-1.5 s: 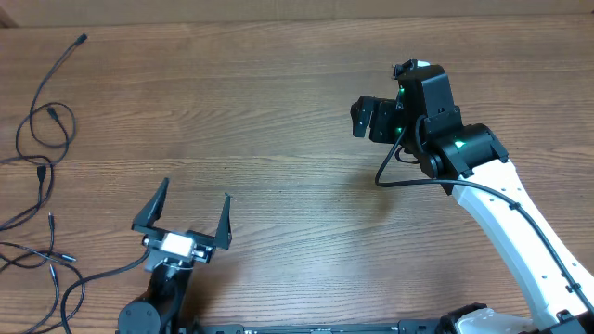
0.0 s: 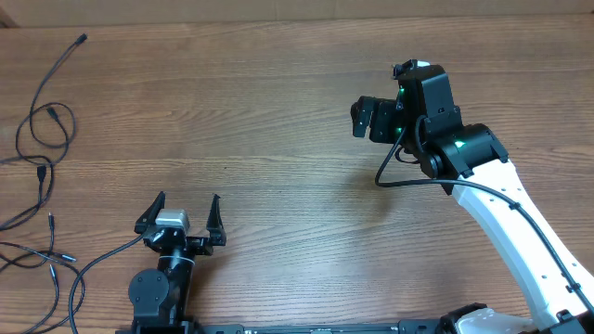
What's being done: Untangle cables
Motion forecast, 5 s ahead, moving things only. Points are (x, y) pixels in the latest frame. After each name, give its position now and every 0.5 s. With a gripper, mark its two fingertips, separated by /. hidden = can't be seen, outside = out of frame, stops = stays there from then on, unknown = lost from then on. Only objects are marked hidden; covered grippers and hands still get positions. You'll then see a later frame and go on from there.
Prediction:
robot's right gripper: (355, 111)/(401, 116) (355, 111)/(401, 116) (355, 111)/(401, 116) (356, 115)/(402, 119) (359, 130)/(404, 135) (366, 149)/(409, 152) (387, 178)/(429, 180) (412, 189)/(452, 195) (410, 189)/(452, 189) (423, 186)/(468, 186) (427, 186)/(477, 184)

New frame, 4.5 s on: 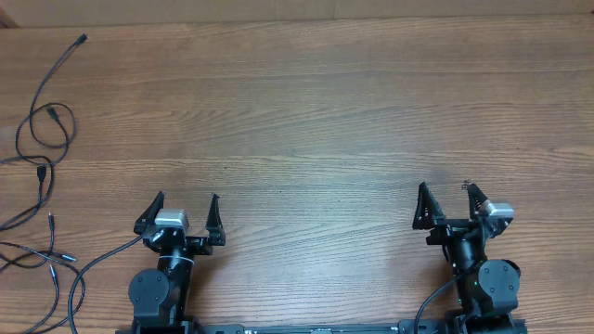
robot's right gripper: (423, 186)/(468, 186) (427, 186)/(477, 184) stops

